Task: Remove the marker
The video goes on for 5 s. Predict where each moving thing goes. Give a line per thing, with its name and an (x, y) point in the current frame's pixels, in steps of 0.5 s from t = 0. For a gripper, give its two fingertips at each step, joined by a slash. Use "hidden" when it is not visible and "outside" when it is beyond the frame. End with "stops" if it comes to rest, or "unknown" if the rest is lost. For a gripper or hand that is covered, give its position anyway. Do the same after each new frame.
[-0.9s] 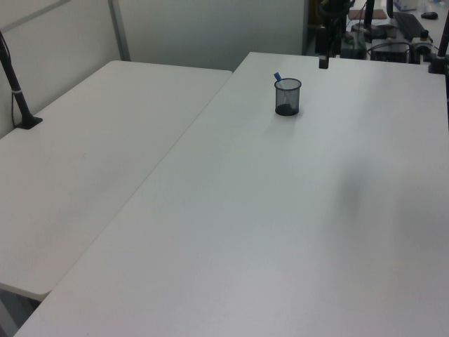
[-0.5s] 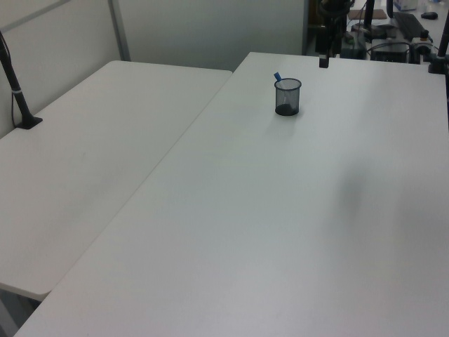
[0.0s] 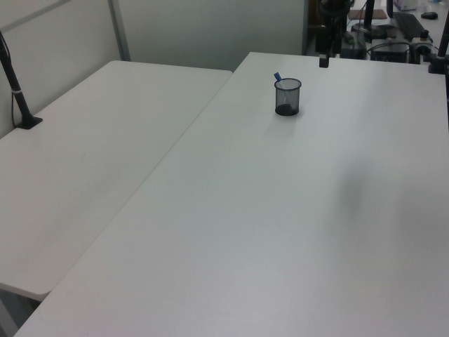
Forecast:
blue and white marker: (285, 91) (285, 91) (285, 91) (285, 91) (285, 91) (285, 91) (285, 91) (285, 91) (287, 89) (287, 84) (290, 68)
gripper: (336, 53)/(325, 67) (336, 53)/(325, 66) (333, 47)/(321, 60) (328, 35)/(317, 48) (310, 43)/(296, 55) (300, 46)/(286, 57) (289, 59)/(274, 70) (287, 70)/(275, 79) (281, 74)/(277, 78) (279, 72)/(276, 74) (280, 50)/(277, 52)

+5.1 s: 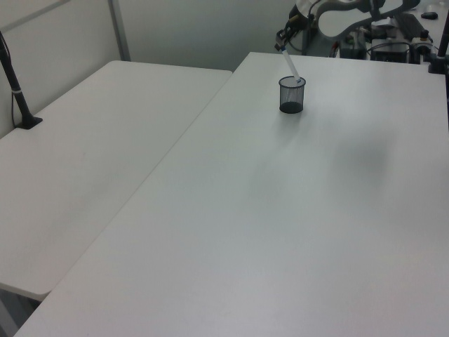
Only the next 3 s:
blue and white marker: (290, 64) (287, 80) (283, 108) (279, 138) stops
gripper: (281, 46)/(277, 48) (275, 63)/(272, 65) (268, 96)/(265, 98) (268, 116)/(263, 122) (272, 107)/(260, 122) (303, 75)/(293, 92) (333, 57)/(323, 73)

